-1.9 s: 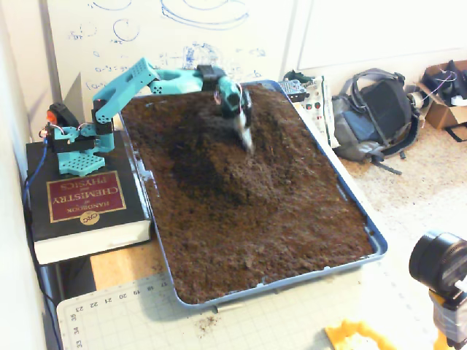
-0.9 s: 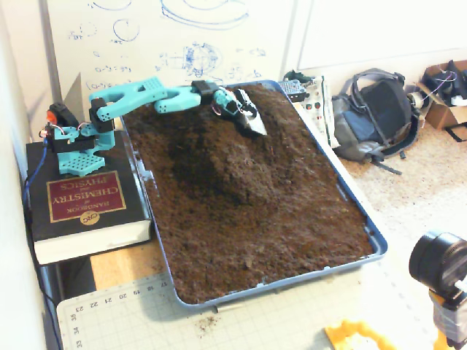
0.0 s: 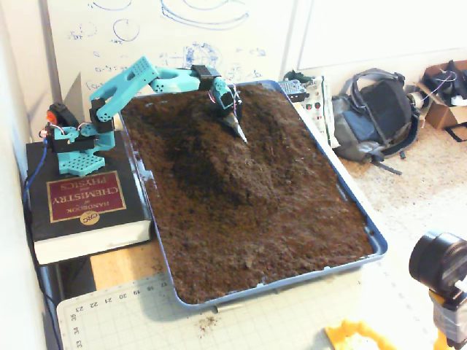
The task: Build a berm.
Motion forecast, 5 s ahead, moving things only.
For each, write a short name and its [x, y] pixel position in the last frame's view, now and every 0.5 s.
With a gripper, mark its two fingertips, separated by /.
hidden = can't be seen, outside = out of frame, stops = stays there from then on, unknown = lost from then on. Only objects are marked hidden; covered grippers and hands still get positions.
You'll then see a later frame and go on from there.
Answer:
gripper with metal scoop: [244, 142]/[247, 141] [236, 142]/[239, 141] [243, 131]/[246, 130] [249, 126]/[252, 125] [247, 130]/[250, 129] [237, 131]/[240, 131] [232, 131]/[235, 131] [253, 140]/[256, 139] [273, 148]/[276, 147] [289, 161]/[292, 159] [284, 188]/[287, 186]

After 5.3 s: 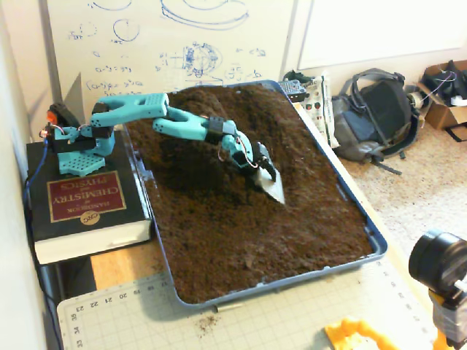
gripper with metal scoop: [282, 204]/[285, 203] [266, 201]/[269, 199] [253, 196]/[256, 194] [230, 174]/[232, 173] [196, 167]/[199, 166] [178, 176]/[181, 174] [176, 182]/[179, 180] [189, 176]/[192, 174] [193, 163]/[196, 160] [181, 155]/[183, 153] [166, 161]/[169, 160]

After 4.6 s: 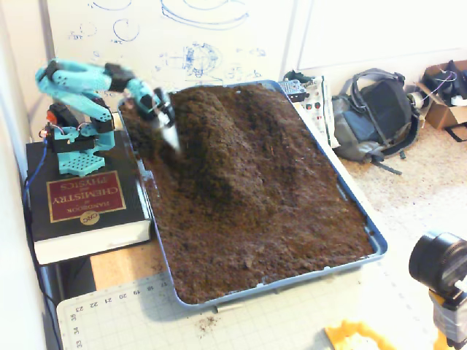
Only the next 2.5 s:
gripper with metal scoop: [177, 154]/[180, 152] [163, 163]/[166, 161] [151, 170]/[154, 168] stops

